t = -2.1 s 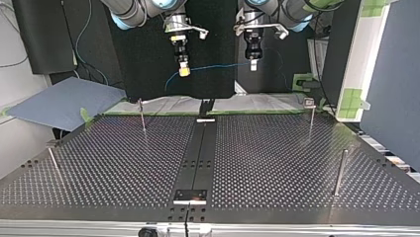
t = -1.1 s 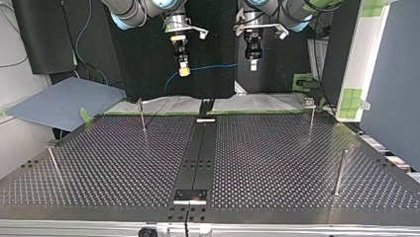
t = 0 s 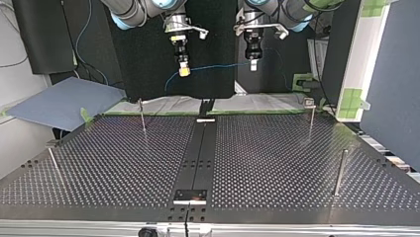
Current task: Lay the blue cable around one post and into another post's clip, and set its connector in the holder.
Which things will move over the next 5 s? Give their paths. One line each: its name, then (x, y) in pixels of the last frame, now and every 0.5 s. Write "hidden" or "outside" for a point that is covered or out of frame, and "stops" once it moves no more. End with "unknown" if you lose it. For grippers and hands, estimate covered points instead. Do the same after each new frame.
blue cable: (236, 65) (236, 65) (236, 65) (238, 60) (242, 51) (244, 46) (245, 54) (245, 61) (248, 70) (251, 79) (255, 88)
robot's left gripper: (253, 69) (253, 69) (253, 69) (253, 69) (257, 55) (260, 51) (267, 56) (269, 71) (274, 81) (283, 87) (295, 96)
robot's right gripper: (184, 72) (184, 72) (184, 72) (184, 72) (192, 65) (205, 50) (205, 52) (198, 57) (191, 68) (187, 77) (185, 88)

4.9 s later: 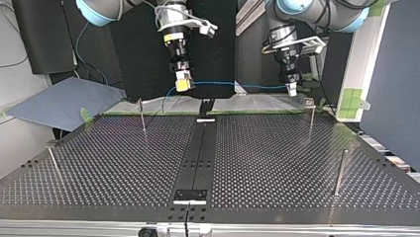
blue cable: (253, 86) (264, 98) (276, 110) (292, 118) (312, 126) (310, 128) (306, 141) (310, 146) (311, 148) stops
robot's left gripper: (292, 94) (309, 106) (330, 120) (361, 139) (401, 158) (396, 163) (389, 175) (395, 180) (396, 183) (388, 189) (379, 185)
robot's right gripper: (184, 85) (188, 99) (193, 110) (212, 112) (221, 114) (230, 123) (231, 133) (239, 136) (244, 139) (248, 144) (247, 141)

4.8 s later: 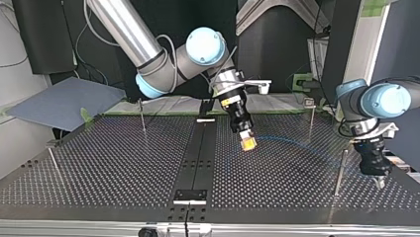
blue cable: (311, 149) (307, 149) (304, 149) (301, 148) (299, 146) (299, 144) (294, 142) (283, 139) (270, 140) (261, 138) (254, 136)
robot's left gripper: (381, 186) (375, 184) (370, 180) (363, 174) (360, 171) (359, 166) (354, 163) (350, 162) (337, 159) stops
robot's right gripper: (248, 142) (245, 140) (242, 139) (241, 134) (240, 131) (240, 130) (234, 123) (219, 119) (195, 116) (175, 112) (154, 108)

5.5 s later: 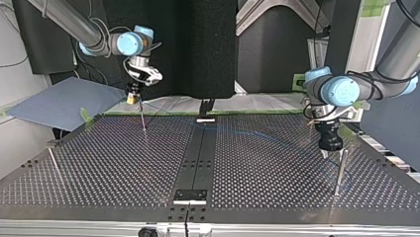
blue cable: (247, 133) (241, 126) (236, 120) (233, 119) (230, 120) (228, 121) (227, 122) stops
robot's right gripper: (134, 100) (129, 89) (126, 76) (123, 59) (113, 63) (113, 62) (114, 64) (106, 77) (99, 90) (104, 87) (110, 80)

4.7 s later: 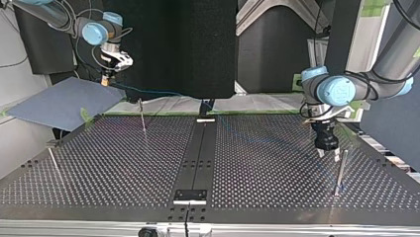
robot's left gripper: (329, 157) (329, 157) (326, 157) (325, 151) (329, 140) (322, 120) (330, 119) (366, 131) (379, 142) (383, 155) (369, 140)
robot's right gripper: (108, 81) (111, 82) (112, 84) (113, 84) (115, 83) (115, 82) (116, 82) stops

